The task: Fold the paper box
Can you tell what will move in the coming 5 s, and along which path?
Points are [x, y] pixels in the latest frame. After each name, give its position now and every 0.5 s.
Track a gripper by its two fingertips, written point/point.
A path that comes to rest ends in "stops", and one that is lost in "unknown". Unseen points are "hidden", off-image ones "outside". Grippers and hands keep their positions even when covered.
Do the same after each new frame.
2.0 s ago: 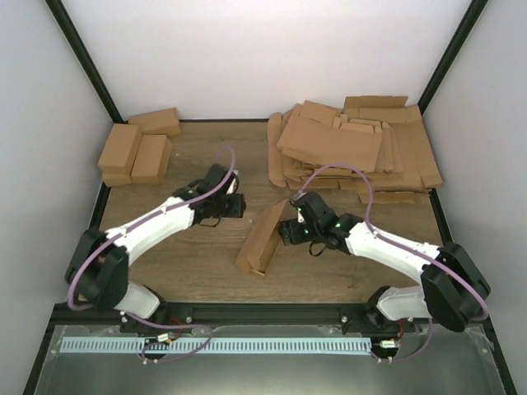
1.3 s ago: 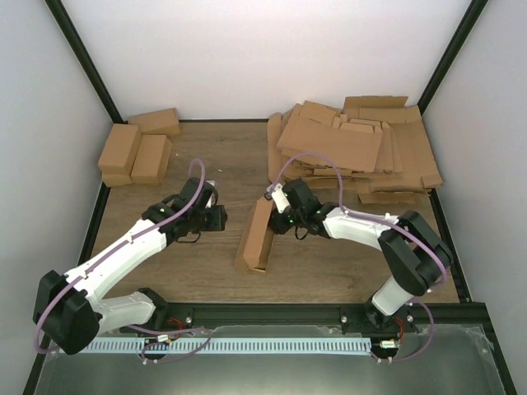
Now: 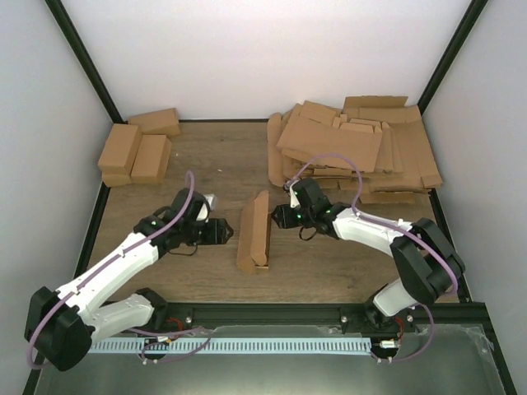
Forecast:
brown cardboard box: [254, 232] [254, 232] [257, 232] [263, 229] [265, 222] [264, 221] [263, 221] [264, 220] [265, 218] [264, 221] [263, 222]
robot's left gripper: [215, 234]/[233, 233] [231, 272]/[232, 272] [242, 275]/[242, 275] [233, 248]/[234, 248] [231, 209]/[234, 207] [213, 215]/[222, 213] [220, 207]/[220, 207] [234, 209]/[234, 209] [238, 212]/[239, 212] [234, 220]/[234, 220] [206, 218]/[207, 218]
robot's right gripper: [273, 215]/[286, 213] [275, 199]/[275, 199] [266, 203]/[266, 203] [285, 220]/[285, 220] [293, 231]/[300, 231] [299, 221]/[312, 220] [321, 219]/[321, 219] [301, 214]/[301, 214] [296, 217]/[296, 217] [296, 228]/[296, 228] [307, 220]/[312, 220]

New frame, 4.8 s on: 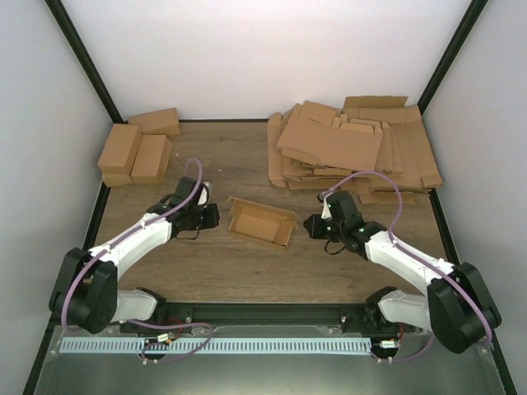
robot's left gripper: [217, 217]/[218, 217] [183, 201]/[201, 195] [214, 193]/[230, 176] [232, 205]/[241, 193] [234, 215]/[242, 206] [232, 217]/[240, 209] [235, 212]/[242, 204] [238, 207]/[245, 198] [235, 218]/[245, 211] [225, 218]/[243, 212] [222, 224]/[238, 221]
robot's right gripper: [304, 224]/[308, 224] [307, 207]/[325, 211] [294, 190]/[309, 209] [283, 204]/[293, 220] [281, 211]/[288, 222] [278, 212]/[283, 220] [278, 209]/[283, 217] [278, 199]/[283, 207] [282, 216]/[289, 224] [284, 219]/[291, 224] [286, 216]/[295, 222]

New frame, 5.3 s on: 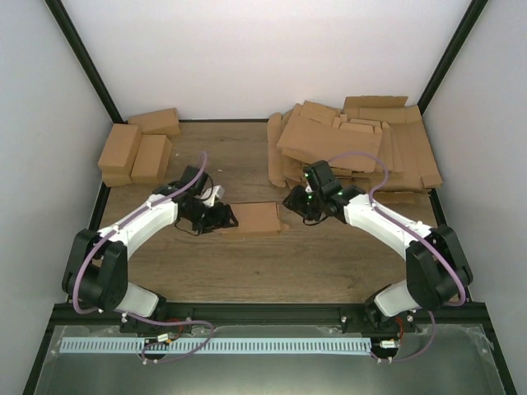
robot's left gripper: [221, 228]/[237, 224] [221, 233]/[239, 228] [206, 231]/[224, 227] [219, 222]/[229, 220] [225, 220]/[229, 219] [211, 219]/[225, 216] [224, 218]/[230, 217] [219, 205]/[236, 202] [216, 223]/[231, 220] [224, 223]/[234, 221] [222, 223]/[236, 219]
robot's right gripper: [283, 203]/[293, 209] [272, 216]/[281, 220] [275, 221]/[282, 224] [275, 223]/[281, 224] [275, 222]/[280, 224] [276, 220]/[282, 221] [275, 218]/[281, 219] [282, 206]/[295, 207] [274, 198]/[290, 195] [277, 212]/[289, 210] [276, 208]/[293, 206]

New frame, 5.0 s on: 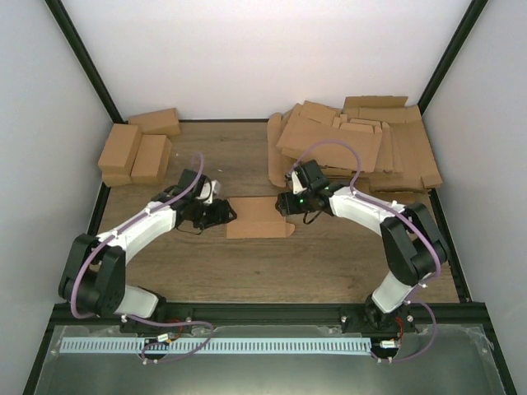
brown cardboard box: [257, 217] [256, 220] [254, 225] [253, 231] [262, 209] [264, 202] stops
robot's left gripper: [221, 220]/[236, 216] [219, 217]/[234, 213] [219, 220]/[233, 216] [219, 218]/[232, 215] [223, 216]/[235, 212] [237, 223]/[245, 218] [225, 200]/[234, 195] [229, 194]/[238, 192] [233, 195]/[240, 193] [236, 195]/[242, 193] [224, 198]/[233, 195]
robot's right gripper: [276, 207]/[293, 204] [258, 190]/[273, 184] [255, 209]/[263, 205] [260, 213]/[264, 211] [271, 203]/[275, 203] [270, 201]/[275, 201] [285, 170]/[295, 170] [291, 200]/[306, 199] [289, 215]/[303, 219] [286, 213]/[295, 216] [289, 205]/[297, 207]

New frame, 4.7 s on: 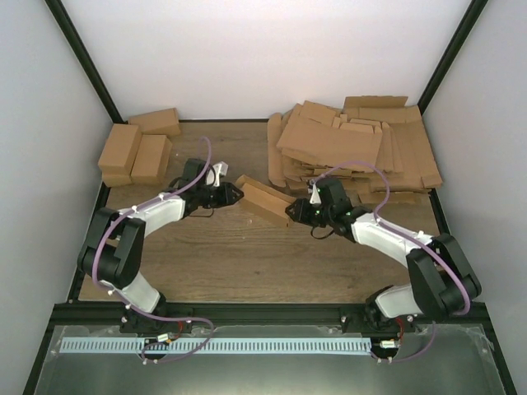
robot's left gripper: [237, 196]/[243, 194] [219, 199]/[229, 197] [226, 169]/[236, 168] [236, 173]/[243, 174] [227, 175]/[243, 177] [226, 181]/[239, 182] [231, 178]/[239, 179] [237, 181]/[238, 181] [241, 183]/[242, 183] [241, 188]/[242, 188] [240, 192]/[241, 192]
robot's right gripper: [286, 210]/[294, 212] [288, 203]/[296, 203] [289, 204]/[297, 204] [289, 204]/[297, 205] [289, 205]/[297, 205] [289, 204]/[297, 204] [288, 205]/[296, 205] [288, 205]/[296, 205] [284, 204]/[303, 203] [284, 214]/[300, 214] [287, 205]/[298, 207]

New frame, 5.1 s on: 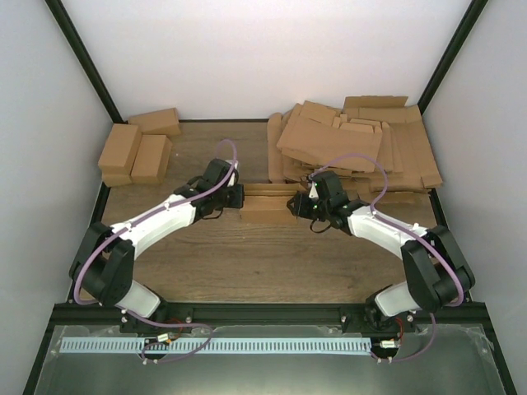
brown cardboard box: [270, 203] [270, 206] [272, 210] [275, 215] [276, 216] [277, 217] [277, 218] [276, 219] stops
robot's left gripper: [240, 194]/[241, 194] [240, 199]/[241, 199] [240, 205]/[241, 205] [243, 207]/[243, 207] [245, 209]/[246, 209] [246, 210]/[247, 210] [247, 210]/[247, 210] [246, 210]/[247, 210] [245, 213]/[246, 213] [244, 217]/[245, 217] [244, 217]/[245, 217]
robot's right gripper: [287, 204]/[298, 207] [289, 202]/[298, 205] [288, 201]/[299, 205] [284, 217]/[309, 218] [267, 243]/[283, 236] [246, 235]/[260, 219] [254, 228]/[266, 213] [253, 224]/[263, 213] [253, 224]/[263, 213] [252, 226]/[263, 213] [259, 226]/[275, 211]

